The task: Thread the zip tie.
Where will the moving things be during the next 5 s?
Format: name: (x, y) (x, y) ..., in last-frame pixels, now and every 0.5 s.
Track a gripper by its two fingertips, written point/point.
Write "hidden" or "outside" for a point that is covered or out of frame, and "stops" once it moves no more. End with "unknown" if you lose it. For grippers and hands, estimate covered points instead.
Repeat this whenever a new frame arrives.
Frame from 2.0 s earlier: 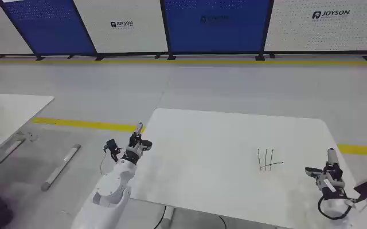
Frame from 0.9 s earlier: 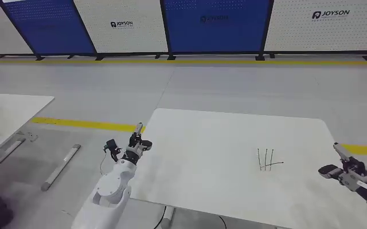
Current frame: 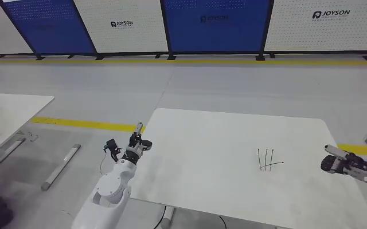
robot's right gripper: (326, 147)/(322, 162) (299, 137)/(307, 156) (297, 149)/(305, 163) (289, 158)/(299, 168) (278, 159)/(287, 168) (278, 157)/(289, 168) (277, 154)/(288, 168) (277, 156)/(286, 169) (277, 159)/(282, 167) (279, 162)/(280, 164) (281, 160)/(281, 160)

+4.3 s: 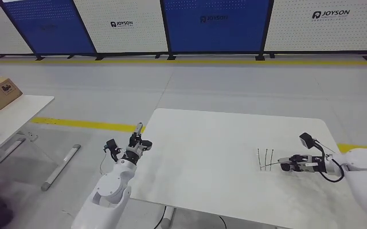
black zip tie: (272, 164) (275, 164) (279, 163) (275, 160) (252, 151) (239, 143) (235, 140) (235, 140) (235, 140) (232, 140) (228, 140)
robot's left gripper: (148, 141)/(140, 122) (148, 141)/(140, 122) (148, 141)/(140, 122) (148, 141)/(140, 122) (148, 141)/(140, 122) (162, 144)/(156, 123) (174, 144)/(171, 124) (174, 144)/(171, 124) (174, 144)/(171, 124) (187, 149)/(188, 131) (188, 147)/(190, 130)
robot's right gripper: (278, 161)/(281, 165) (279, 162)/(279, 162) (289, 159)/(289, 159) (283, 160)/(283, 160) (252, 147)/(252, 147) (250, 142)/(250, 142) (243, 139)/(243, 139) stops

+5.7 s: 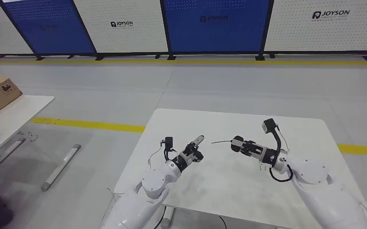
black zip tie: (224, 141) (218, 143) (216, 139) (213, 140) (213, 139) (213, 139) (213, 139) (213, 140) (213, 140) (213, 140) (209, 140)
robot's left gripper: (200, 153)/(203, 135) (208, 154)/(207, 133) (211, 151)/(206, 131) (213, 150)/(208, 130) (214, 142)/(209, 128) (213, 135)/(213, 135) (213, 135)/(213, 135) (214, 143)/(212, 133) (212, 137)/(212, 137) (212, 137)/(212, 137) (209, 137)/(209, 136)
robot's right gripper: (230, 141)/(230, 141) (224, 143)/(224, 143) (222, 140)/(222, 140) (220, 140)/(220, 140) (220, 140)/(220, 140) (220, 140)/(220, 140) (220, 140)/(220, 140) (220, 140)/(220, 140) (220, 140)/(220, 140) (219, 141)/(219, 142) (234, 136)/(234, 149)

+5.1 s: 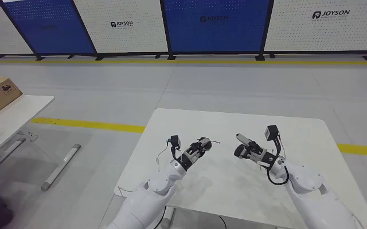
black zip tie: (209, 140) (206, 139) (206, 140) (207, 142) (206, 140) (204, 134) (202, 128) (201, 128) (199, 128) (201, 133) (204, 137)
robot's left gripper: (209, 138)/(209, 138) (206, 136)/(206, 136) (208, 140)/(208, 140) (208, 140)/(208, 140) (208, 140)/(208, 140) (208, 137)/(208, 137) (202, 124)/(202, 124) (198, 122)/(198, 122) (198, 124)/(198, 124) (209, 133)/(209, 133) (207, 137)/(207, 137)
robot's right gripper: (237, 135)/(235, 149) (234, 139)/(242, 151) (238, 147)/(255, 154) (256, 155)/(282, 157) (253, 152)/(281, 152) stops

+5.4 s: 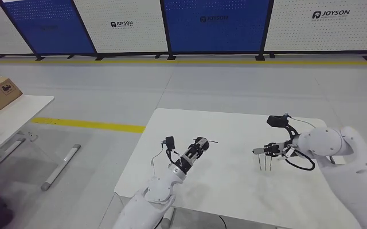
black zip tie: (206, 140) (212, 148) stops
robot's left gripper: (206, 137)/(206, 137) (213, 145)/(213, 145) stops
robot's right gripper: (253, 152)/(281, 152) (253, 152)/(281, 152) (253, 152)/(281, 152) (253, 152)/(281, 152) (259, 150)/(290, 152) (254, 154)/(284, 154) (260, 155)/(275, 157) (261, 158)/(273, 161) (260, 157)/(271, 160) stops

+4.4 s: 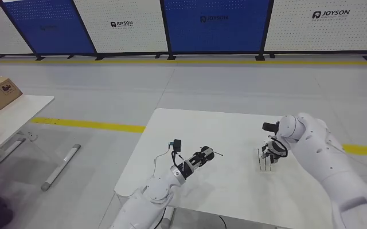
black zip tie: (265, 159) (265, 159) (265, 159) (265, 158) (265, 157) (265, 155) (265, 153) (268, 153) (266, 150) (263, 147) (261, 146)
robot's right gripper: (260, 157)/(271, 160) (260, 158)/(269, 160) (261, 159)/(270, 161) (262, 160)/(269, 162) (265, 160)/(266, 160) (264, 157)/(265, 157) (265, 154)/(265, 154) (266, 155)/(267, 155) (266, 155)/(267, 155) (269, 141)/(269, 141) (259, 147)/(259, 147)

